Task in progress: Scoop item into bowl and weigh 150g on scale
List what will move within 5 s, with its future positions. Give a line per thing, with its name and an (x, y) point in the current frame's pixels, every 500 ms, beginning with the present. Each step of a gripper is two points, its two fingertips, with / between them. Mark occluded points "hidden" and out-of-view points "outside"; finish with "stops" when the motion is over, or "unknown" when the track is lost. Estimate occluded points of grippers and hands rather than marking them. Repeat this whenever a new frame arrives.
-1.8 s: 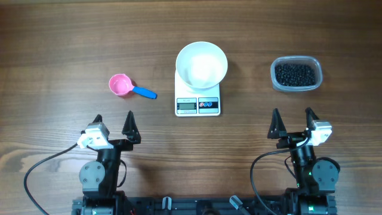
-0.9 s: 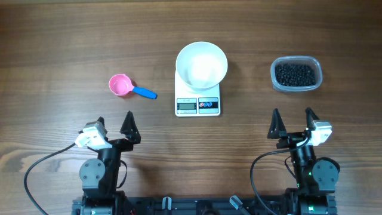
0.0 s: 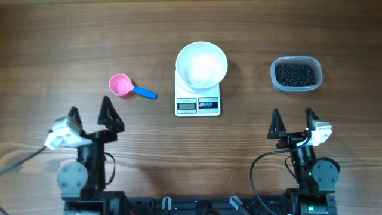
pink scoop with blue handle: (130, 87) (130, 87) (130, 87) (130, 87) (118, 81) (107, 75) (130, 79) (152, 86) (174, 93) (187, 100) (204, 99)
robot's left gripper: (78, 108)/(107, 99) (74, 65)/(108, 49) (93, 92)/(109, 68) (115, 102)/(123, 82) (119, 98)/(119, 97) (92, 84)/(93, 84) (124, 85)/(124, 85) (172, 97)/(172, 97) (174, 105)/(174, 105) (173, 105)/(173, 105) (160, 106)/(168, 86)
robot's right gripper: (275, 109)/(306, 108) (275, 109)/(306, 108) (275, 109)/(306, 108) (275, 109)/(306, 108) (275, 109)/(306, 108) (267, 113)/(271, 116) (247, 95)/(253, 99) (188, 107)/(194, 105) (192, 100)/(195, 101) (192, 103)/(192, 103) (198, 102)/(198, 102)

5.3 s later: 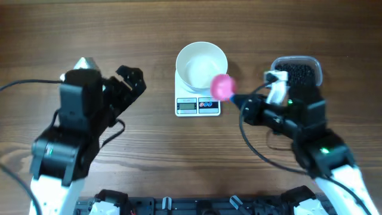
pink scoop with blue handle: (229, 91) (308, 93) (308, 82) (309, 73) (309, 73) (309, 73) (309, 73) (304, 65) (286, 48) (275, 68) (275, 79)
robot's left gripper: (118, 94)/(141, 71) (112, 88)/(136, 68) (179, 109)/(179, 109) (203, 99)/(203, 99) (200, 104)/(200, 104) (203, 103)/(203, 103) (203, 104)/(203, 104) (176, 98)/(201, 97) (136, 111)/(164, 136) (140, 97)/(164, 121) (141, 93)/(164, 118)
robot's right gripper: (234, 98)/(235, 98) (308, 102)/(309, 102) (306, 83)/(307, 83) (307, 82)/(307, 82) (307, 82)/(307, 83) (307, 82)/(307, 83) (307, 82)/(307, 83) (305, 79)/(306, 79) (285, 49)/(286, 50) (276, 74)/(276, 74) (276, 86)/(276, 85)

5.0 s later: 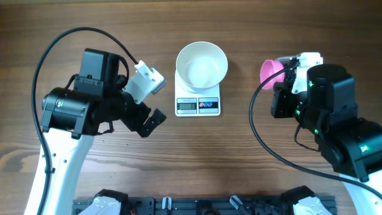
pink scoop with blue handle: (275, 79) (280, 79) (287, 79) hidden (306, 78) hidden hidden hidden (313, 78) (289, 74) (259, 69)
robot's left gripper: (141, 93)/(164, 118) (142, 86)/(165, 111) stops
robot's right gripper: (276, 86)/(276, 85) (278, 85)/(279, 85) (311, 83)/(312, 83) (312, 71)/(313, 71) (306, 73)/(307, 73) (303, 76)/(303, 76) (301, 79)/(301, 79) (301, 80)/(302, 80) (318, 81)/(319, 81) (317, 80)/(317, 80) (298, 72)/(298, 72)

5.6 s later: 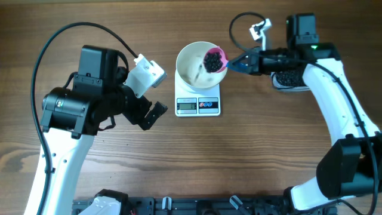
pink scoop with blue handle: (223, 62) (216, 62) (216, 60) (216, 60) hidden hidden hidden hidden (299, 79) stops
robot's right gripper: (230, 64)/(230, 64) (222, 64)/(223, 63) (221, 64)/(222, 64) (219, 63)/(219, 62) (216, 66)/(216, 66) (252, 63)/(252, 63) (306, 77)/(307, 77) (305, 74)/(306, 73) (293, 76)/(293, 76) (297, 79)/(297, 79) (299, 80)/(299, 80)

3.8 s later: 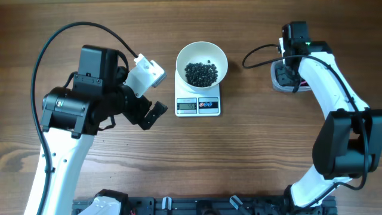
pink scoop with blue handle: (299, 79) (300, 79) (300, 79) (303, 78) (312, 76) (296, 68) (258, 60) (220, 63) (201, 66) (195, 69) (195, 68)
robot's right gripper: (293, 78)/(294, 77) (295, 78)/(295, 78) (294, 79)/(295, 79) (307, 79)/(308, 80) (317, 78)/(317, 78) (316, 68)/(316, 69) (252, 57)/(252, 58) (215, 62)/(216, 62) (204, 71)/(204, 71) (198, 73)/(199, 73) (196, 74)/(197, 74)

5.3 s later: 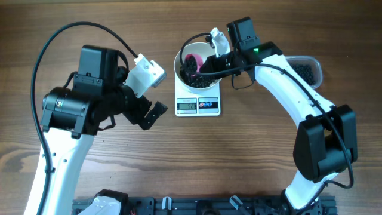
pink scoop with blue handle: (198, 66) (205, 61) (209, 58) (225, 58) (303, 56) (302, 77) (295, 78) (301, 75) (309, 73) (256, 57) (212, 46)
robot's right gripper: (201, 70)/(202, 70) (215, 63)/(215, 63) (215, 65)/(215, 65) (225, 60)/(225, 60) (296, 72)/(296, 72) (304, 74)/(304, 74) (295, 75)/(295, 75) (294, 75)/(295, 75) (312, 74)/(312, 75) (271, 55)/(271, 56) (215, 52)/(216, 52)

